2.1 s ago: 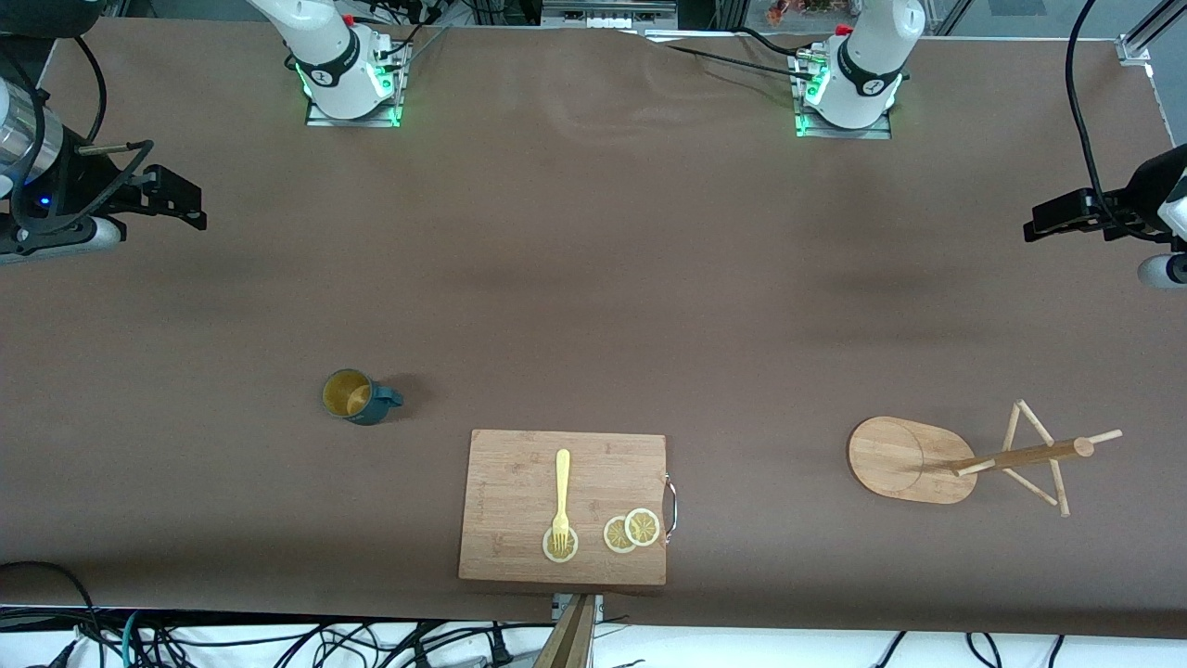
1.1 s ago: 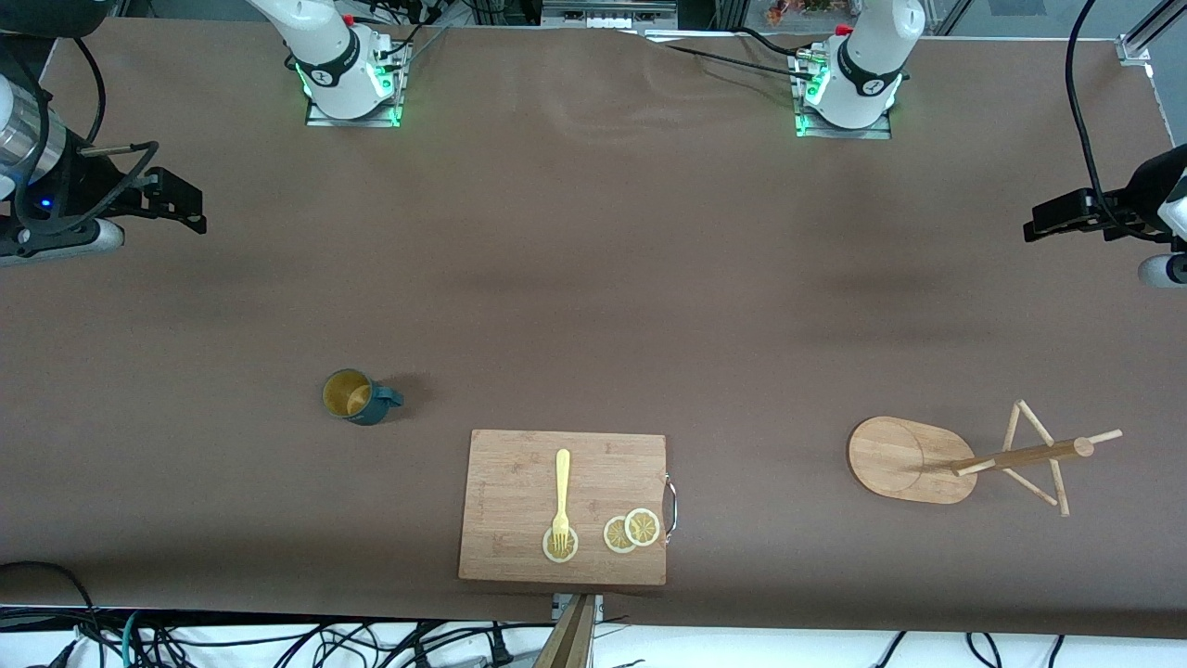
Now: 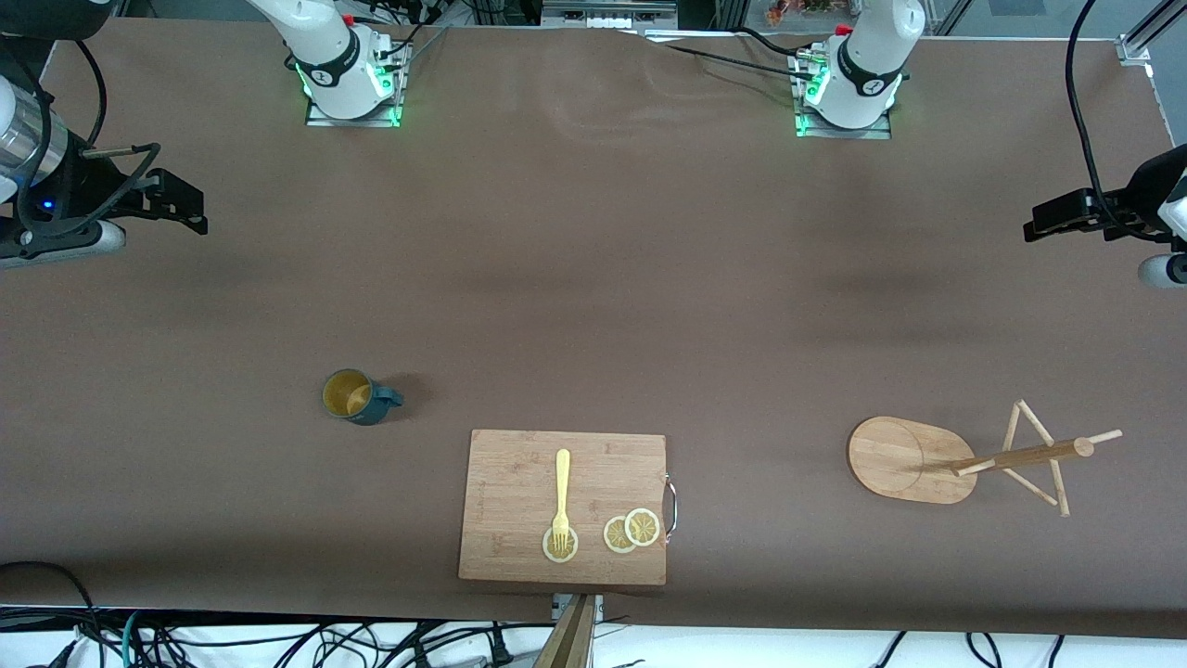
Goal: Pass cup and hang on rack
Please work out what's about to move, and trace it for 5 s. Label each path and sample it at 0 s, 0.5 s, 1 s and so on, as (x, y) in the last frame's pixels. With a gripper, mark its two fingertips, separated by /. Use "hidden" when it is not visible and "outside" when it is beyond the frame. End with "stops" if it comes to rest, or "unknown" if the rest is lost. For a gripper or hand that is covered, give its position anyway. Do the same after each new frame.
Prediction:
teal cup with yellow interior: (358, 397) (358, 397) (358, 397) (358, 397) (358, 397) (358, 397) (358, 397) (359, 397) (365, 396) (377, 394) (389, 391)
robot's right gripper: (126, 239)/(201, 228) (129, 241)/(203, 231) (178, 276)/(243, 266) (195, 307)/(257, 298) (255, 368)/(309, 359) (274, 381)/(324, 371) (288, 396)/(333, 387) (313, 398)/(339, 393) (323, 396)/(337, 394) (331, 394)/(333, 394) (339, 395)/(341, 395)

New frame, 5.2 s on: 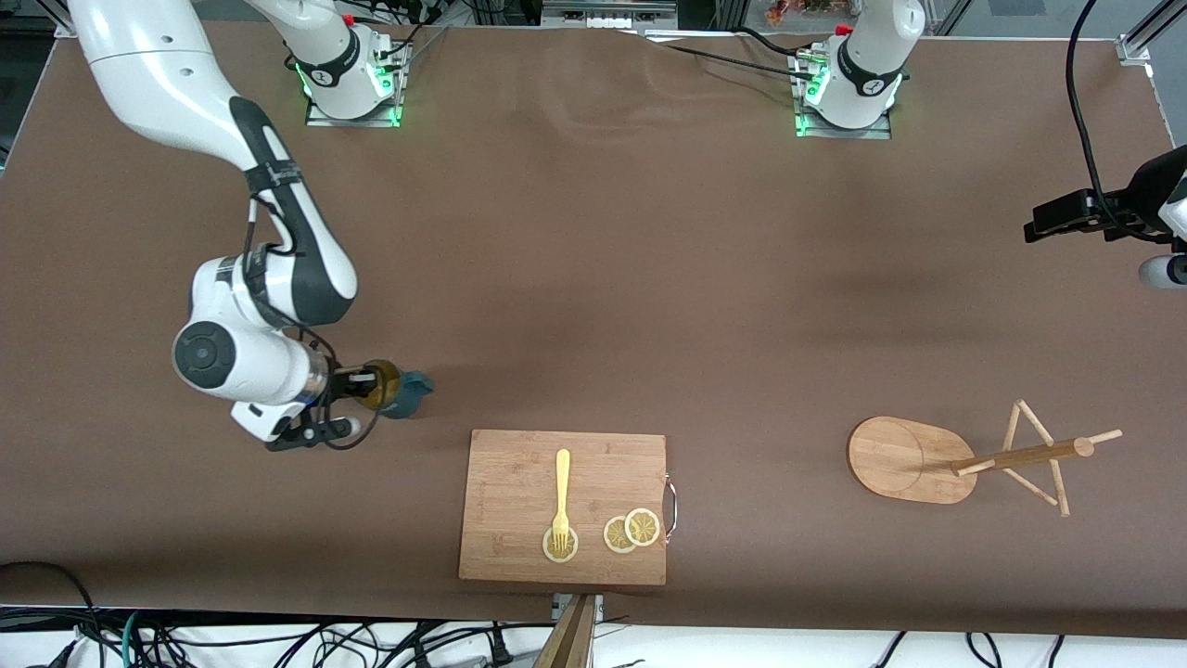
teal cup with yellow interior: (393, 390) (507, 347) (643, 271) (679, 241) stops
robot's left gripper: (1028, 233)/(1101, 232) (1027, 234)/(1099, 233) (1023, 236)/(1095, 235) (1023, 237)/(1095, 236) (1010, 229)/(1081, 231) (986, 211)/(1047, 238) (908, 194)/(946, 243) (851, 204)/(874, 256) (794, 206)/(808, 257) (757, 209)/(769, 258) (744, 208)/(751, 257)
robot's right gripper: (360, 391)/(363, 390) (475, 346)/(477, 346) (617, 266)/(619, 266) (662, 231)/(665, 231) (659, 241)/(662, 241) (657, 243)/(679, 242) (639, 240)/(678, 242) (490, 291)/(553, 297) (348, 286)/(415, 288) (217, 251)/(285, 248) (198, 250)/(269, 242)

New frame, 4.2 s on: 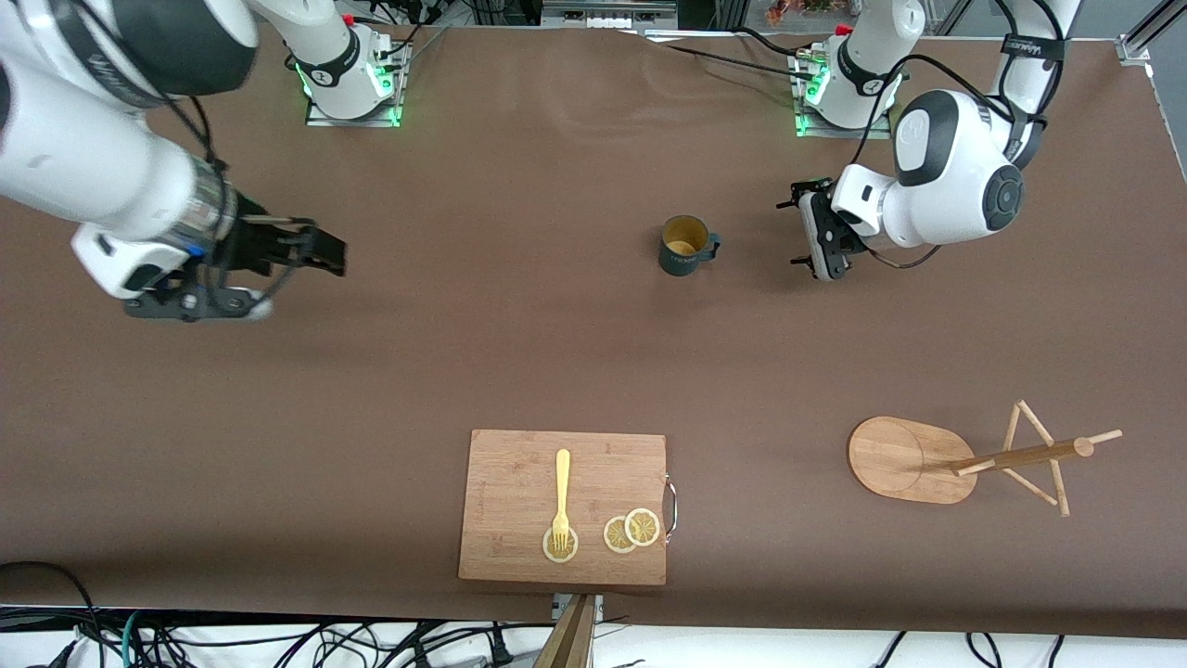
teal cup with yellow interior: (686, 245) (686, 245) (686, 245) (686, 245) (686, 245) (686, 245) (686, 245) (686, 245) (684, 246) (691, 259) (717, 268)
robot's left gripper: (781, 207)/(794, 258) (748, 207)/(757, 256) (739, 215)/(744, 263) (732, 227)/(737, 272) (725, 231)/(731, 275) (713, 229)/(720, 273) (707, 229)/(714, 271) (704, 227)/(712, 271) (698, 240)/(701, 259) (705, 254)/(707, 264) (727, 258)/(730, 268)
robot's right gripper: (276, 269)/(344, 270) (193, 247)/(262, 240) (208, 250)/(279, 241) (176, 253)/(246, 244) (161, 227)/(233, 218) (160, 226)/(232, 218) (143, 229)/(218, 220) stops

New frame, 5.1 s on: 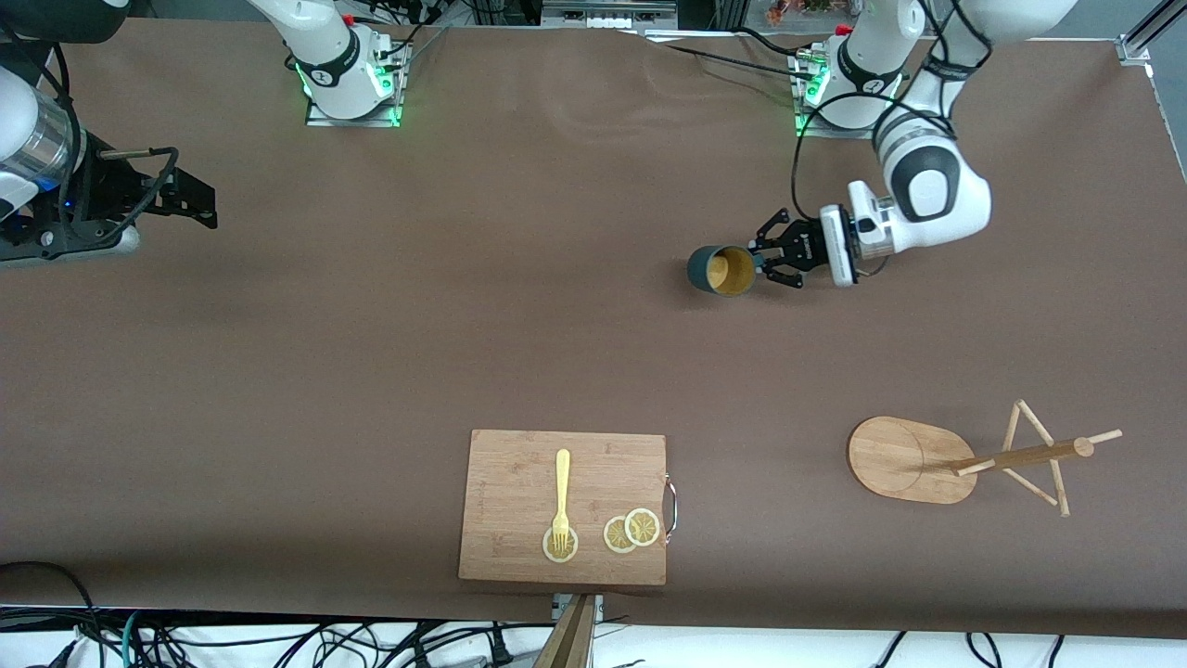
teal cup with yellow interior: (723, 269) (824, 285) (925, 300) (964, 328) (991, 359) (1019, 390) (1014, 405) (1012, 409) stops
robot's left gripper: (736, 256)/(739, 267) (855, 243)/(854, 254) (933, 260)/(929, 268) (977, 309)/(968, 313) (1000, 330)/(988, 333) (1024, 352)/(1009, 355) (1008, 366)/(994, 369) (1015, 371)/(1001, 374) (1012, 368)/(985, 377) (1015, 321)/(969, 340) (1026, 274)/(998, 283)

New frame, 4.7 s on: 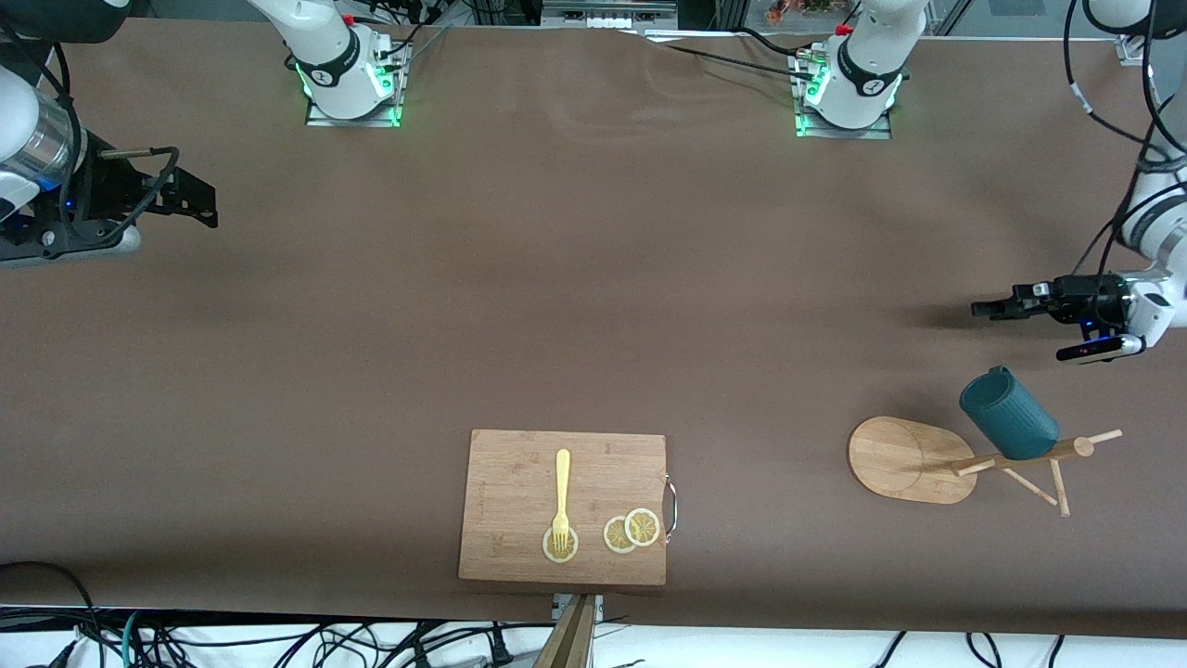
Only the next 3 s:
robot's left gripper: (1012, 293)/(973, 308) (1026, 259)/(1014, 269) (1002, 262)/(1028, 271) (998, 270)/(1055, 286) (1046, 250)/(1119, 263) (1004, 230)/(1076, 231) (1006, 232)/(1078, 232)

